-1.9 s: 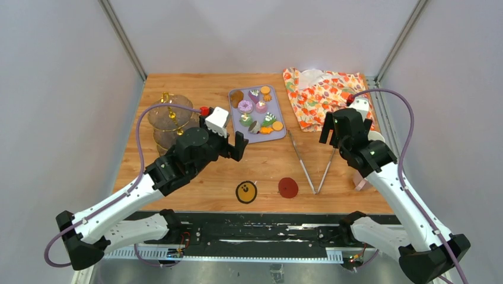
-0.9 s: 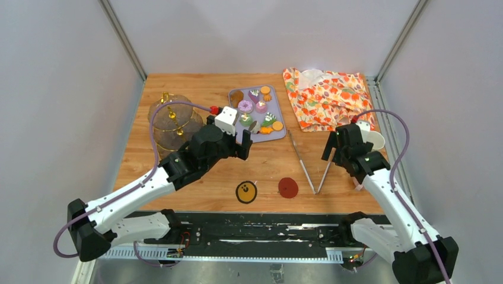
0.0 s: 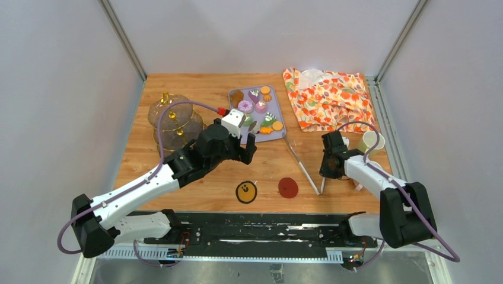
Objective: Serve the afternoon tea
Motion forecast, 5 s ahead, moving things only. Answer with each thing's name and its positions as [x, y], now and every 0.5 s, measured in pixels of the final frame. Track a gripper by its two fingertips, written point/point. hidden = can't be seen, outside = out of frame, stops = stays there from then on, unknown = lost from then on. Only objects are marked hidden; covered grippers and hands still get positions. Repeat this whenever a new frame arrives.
metal tongs: [314, 162] [316, 163] [318, 163] [319, 162] [319, 162] [319, 162] [320, 162] [319, 158] [306, 161] stops
robot's left gripper: [234, 137]/[256, 147] [236, 139]/[258, 149] [237, 140]/[258, 150] [237, 139]/[259, 150] [240, 141]/[261, 152] stops
robot's right gripper: [325, 175]/[326, 175] [317, 169]/[337, 173] [328, 178]/[329, 179] [330, 181]/[331, 181] [319, 173]/[337, 180] [313, 180]/[333, 183] [311, 178]/[331, 181] [314, 175]/[324, 177] [304, 180]/[314, 179] [303, 180]/[312, 178] [298, 180]/[317, 178]

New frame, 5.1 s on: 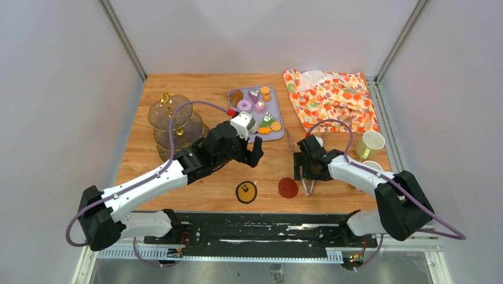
metal tongs: [305, 162] [307, 162] [313, 170] [305, 164] [302, 158] [302, 158] [302, 158] [302, 158] [301, 157] [302, 157] [293, 152]
robot's left gripper: [242, 141]/[263, 152] [242, 142]/[263, 153] [242, 142]/[262, 153] [238, 139]/[259, 150] [237, 140]/[258, 150] [236, 141]/[257, 152] [237, 142]/[258, 153] [237, 143]/[258, 153] [235, 143]/[257, 153] [226, 139]/[248, 143] [227, 124]/[251, 128]
robot's right gripper: [298, 177]/[317, 177] [300, 168]/[314, 170] [310, 179]/[314, 179] [305, 173]/[309, 172] [294, 166]/[311, 162] [294, 161]/[314, 157] [294, 162]/[316, 159] [290, 162]/[311, 160] [299, 159]/[301, 159] [301, 156]/[303, 155] [290, 155]/[293, 154]

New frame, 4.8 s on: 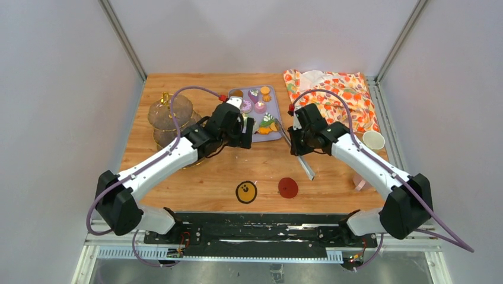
metal tongs: [295, 151] [290, 152] [289, 152] [288, 153] [288, 153] [286, 152] [283, 150] [280, 147] [278, 142] [276, 139] [272, 136]
three-tier glass cake stand: [176, 126] [182, 134] [182, 134] [182, 134] [184, 134] [191, 145] stops
robot's left gripper: [228, 135]/[251, 139] [210, 107]/[236, 112] [156, 98]/[187, 96] [155, 95]/[179, 94] [169, 94]/[170, 94] [173, 105]/[174, 105] [183, 107]/[184, 107] [179, 107]/[190, 105] [171, 103]/[189, 100] stops
robot's right gripper: [293, 152]/[295, 152] [288, 154]/[291, 153] [286, 155]/[290, 153] [285, 155]/[290, 154] [285, 155]/[290, 153] [283, 153]/[288, 151] [278, 152]/[284, 150] [281, 152]/[288, 150] [279, 146]/[285, 143] [276, 142]/[282, 139] [270, 139]/[278, 137]

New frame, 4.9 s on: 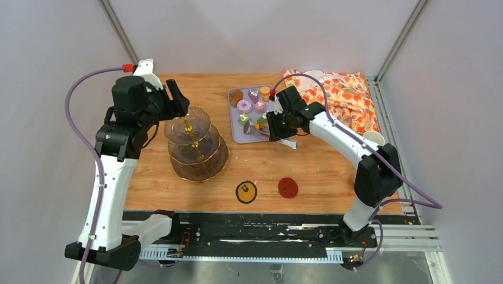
metal tongs: [273, 137] [269, 136] [266, 135] [266, 133] [268, 129] [256, 130] [240, 132] [231, 135] [235, 137] [243, 138] [274, 134]
brown chocolate cake piece: [248, 128] [247, 126] [245, 125] [246, 123] [247, 119] [230, 117] [214, 125] [207, 130] hidden hidden hidden
robot's left gripper: [170, 103]/[188, 100] [169, 103]/[187, 100] [170, 105]/[188, 102] [170, 105]/[188, 103] [168, 105]/[187, 103] [150, 99]/[171, 95] [144, 100]/[165, 95] [145, 101]/[165, 96] [146, 102]/[166, 97] [148, 104]/[168, 99] [157, 102]/[177, 99]
robot's right gripper: [271, 140]/[278, 137] [265, 135]/[273, 132] [262, 138]/[270, 137] [263, 139]/[267, 138] [267, 132]/[272, 130] [254, 135]/[258, 133] [236, 138]/[240, 135] [226, 138]/[230, 136] [224, 142]/[231, 136] [239, 144]/[244, 139] [277, 136]/[282, 134]

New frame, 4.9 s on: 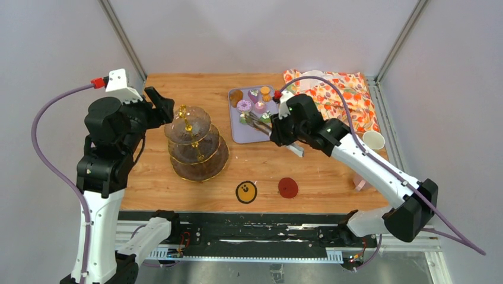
orange fish-shaped pastry: [261, 126] [261, 126] [261, 126] [261, 125] [258, 126] [256, 127] [254, 128] [254, 127] [254, 125] [255, 120] [252, 118]
robot's left gripper: [153, 103]/[173, 99] [179, 100]/[197, 104] [178, 100]/[198, 104] [180, 100]/[199, 103] stops
robot's right gripper: [271, 138]/[277, 135] [281, 142]/[286, 140] [278, 136]/[283, 134] [273, 139]/[277, 138] [274, 139]/[280, 136] [275, 141]/[283, 137] [273, 143]/[280, 139] [271, 141]/[279, 137] [272, 142]/[277, 138] [278, 133]/[284, 129] [276, 130]/[282, 127]

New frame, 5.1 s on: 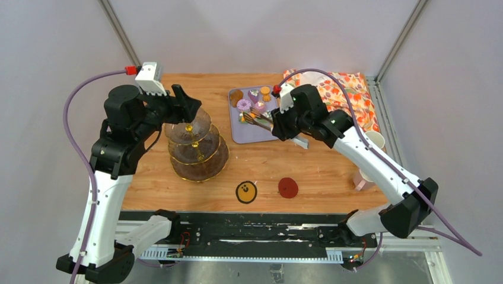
metal tongs: [275, 130] [256, 147] [239, 152] [230, 154] [228, 153] [260, 138] [283, 128] [288, 125] [276, 123] [281, 125] [284, 126]
orange fish-shaped pastry: [248, 118] [223, 139] [206, 148] [197, 153] [189, 158] stops
robot's right gripper: [273, 133]/[279, 129] [253, 151]/[258, 146] [237, 156]/[241, 150] [220, 161]/[224, 155] [224, 157]/[227, 152] [259, 140]/[261, 138] [288, 130]/[291, 129] [287, 127]/[290, 126] [274, 126]/[277, 125] [275, 129]/[278, 129] [282, 131]/[286, 130]

